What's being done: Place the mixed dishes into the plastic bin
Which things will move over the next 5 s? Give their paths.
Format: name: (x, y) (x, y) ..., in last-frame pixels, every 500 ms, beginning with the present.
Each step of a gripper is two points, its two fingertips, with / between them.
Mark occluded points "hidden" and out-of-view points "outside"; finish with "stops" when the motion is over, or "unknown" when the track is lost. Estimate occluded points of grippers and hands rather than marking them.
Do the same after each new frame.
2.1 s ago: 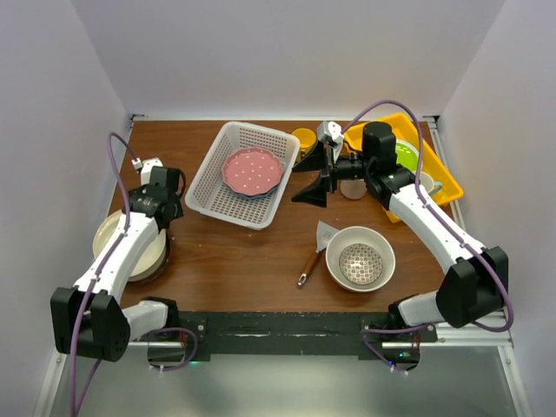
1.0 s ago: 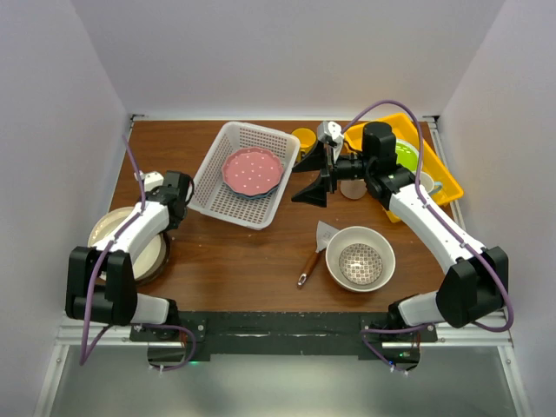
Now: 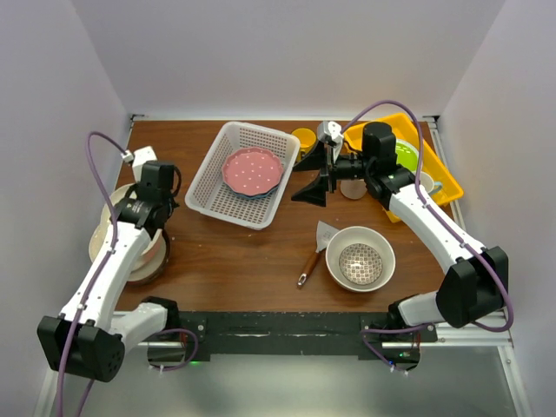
cream plate: (132, 220) (153, 204) (191, 185) (214, 185) (230, 185) (248, 188) (252, 187) (260, 182) (259, 176) (247, 162) (247, 164)
robot's left gripper: (159, 202)/(160, 202) (188, 190)/(189, 190) (214, 195)/(215, 195) (238, 205)/(239, 206) (254, 209)/(255, 210) (271, 214)/(272, 215) (277, 210)/(278, 211) (263, 193)/(287, 215) (216, 174)/(248, 190) (182, 193)/(216, 203) (175, 192)/(211, 200)
robot's right gripper: (291, 196)/(293, 169) (294, 194)/(296, 167) (295, 192)/(298, 165) (297, 185)/(303, 161) (296, 180)/(303, 160) (280, 175)/(296, 162) (279, 175)/(283, 173) (287, 169)/(288, 169) (286, 161)/(286, 161) (270, 147)/(270, 147) (271, 151)/(272, 151)

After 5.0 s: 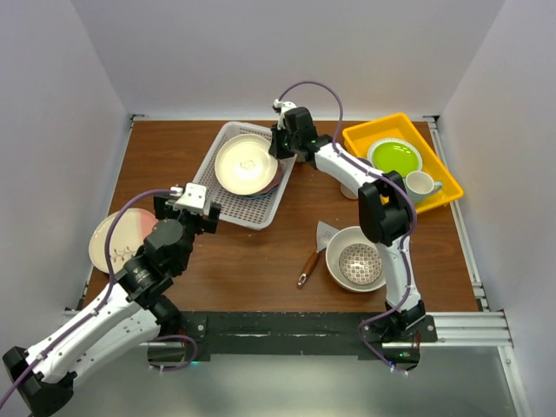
robot's left gripper: (175, 192)/(211, 200) (175, 192)/(211, 200) (175, 192)/(210, 200) (172, 192)/(208, 199) (169, 193)/(204, 198) (165, 193)/(199, 194) (162, 200)/(194, 197) (152, 208)/(181, 201) (153, 217)/(167, 213) (152, 225)/(160, 222) (152, 223)/(157, 222)
robot's right gripper: (271, 151)/(272, 151) (271, 151)/(274, 150) (269, 152)/(278, 150) (260, 153)/(276, 142) (266, 171)/(279, 147) (288, 176)/(299, 149) (299, 183)/(309, 156) (299, 187)/(307, 160) stops

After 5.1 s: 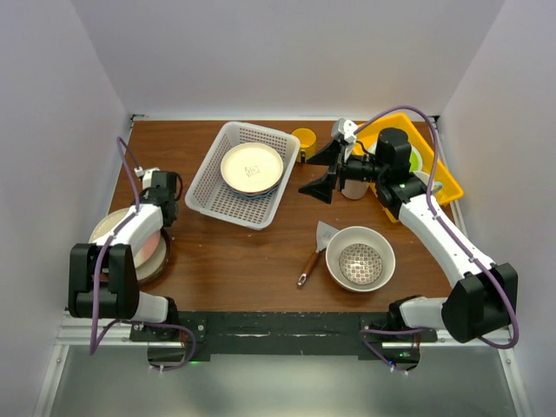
cream and pink plate with twig motif: (125, 240) (125, 239) (124, 237) (130, 230) (143, 220) (155, 211) (167, 200) (178, 193) (188, 185) (194, 182) (195, 186)
robot's left gripper: (152, 223)/(157, 222) (150, 224)/(159, 222) (151, 222)/(151, 222) (153, 209)/(153, 209) (165, 199)/(165, 199) (174, 193)/(174, 193) (179, 187)/(179, 187) (185, 170)/(185, 170) (195, 170)/(195, 170) (203, 175)/(203, 175) (209, 179)/(209, 179)
robot's right gripper: (299, 188)/(306, 161) (299, 188)/(306, 161) (299, 188)/(307, 161) (300, 187)/(308, 160) (300, 187)/(308, 160) (299, 186)/(307, 161) (295, 187)/(302, 163) (287, 192)/(294, 170) (236, 172)/(251, 161) (201, 158)/(224, 164) (198, 172)/(208, 176)

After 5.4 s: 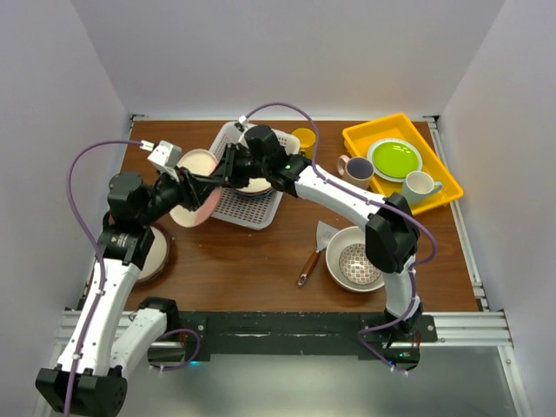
cream and pink plate with twig motif: (196, 189) (219, 182) (240, 165) (239, 168) (238, 170) (240, 168) (238, 170) (235, 170) (233, 163) (237, 160) (241, 162)
robot's left gripper: (212, 179)/(218, 182) (193, 174)/(216, 186) (194, 188)/(217, 192) (202, 195)/(219, 192) (211, 191)/(220, 189) (215, 189)/(216, 189) (214, 193)/(215, 192) (212, 191)/(212, 190) (207, 178)/(208, 177) (219, 175)/(221, 173) (225, 175)/(227, 173)
robot's right gripper: (207, 181)/(211, 182) (233, 172)/(236, 173) (257, 162)/(259, 163) (258, 163)/(259, 164) (258, 166)/(258, 166) (260, 163)/(261, 163) (257, 169)/(262, 166) (272, 158)/(282, 153) (297, 143)/(308, 139) (303, 142)/(314, 139) (306, 141)/(317, 138)

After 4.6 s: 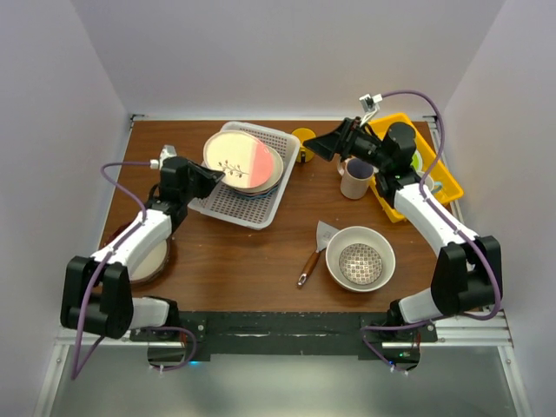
cream and pink plate with twig motif: (238, 160) (242, 162) (246, 165) stops
robot's left gripper: (220, 175)/(222, 173) (228, 175)/(229, 173) (229, 181)/(240, 160) (222, 186)/(237, 162) (218, 190)/(235, 167) (219, 187)/(236, 164) (223, 178)/(240, 158) (215, 183)/(235, 164) (168, 192)/(193, 174) (151, 217)/(176, 199) (160, 240)/(173, 230)
robot's right gripper: (304, 142)/(315, 139) (307, 141)/(318, 137) (310, 140)/(320, 136) (310, 139)/(321, 136) (311, 140)/(321, 137) (312, 140)/(322, 137) (314, 139)/(325, 137) stops

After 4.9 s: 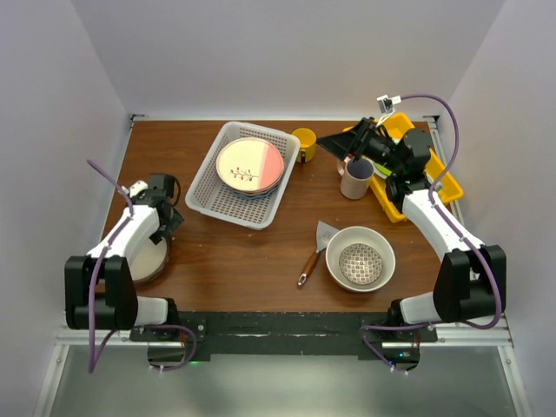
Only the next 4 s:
dark red-rimmed plate: (136, 253) (136, 253) (136, 252) (137, 249) (143, 240) (153, 228) (160, 221) (171, 220) (176, 219)
robot's left gripper: (159, 239)/(173, 227) (161, 240)/(169, 234) (162, 238)/(166, 234) (161, 227)/(164, 224) (158, 211)/(159, 209) (154, 202)/(155, 200) (154, 198)/(155, 196) (160, 199)/(160, 198) (159, 197)/(159, 196)
robot's right gripper: (317, 139)/(327, 136) (318, 139)/(327, 136) (320, 138)/(329, 136) (321, 137)/(330, 135) (322, 137)/(331, 135) (322, 137)/(331, 135) (320, 139)/(329, 136) (238, 200)/(247, 176) (198, 246)/(211, 213)

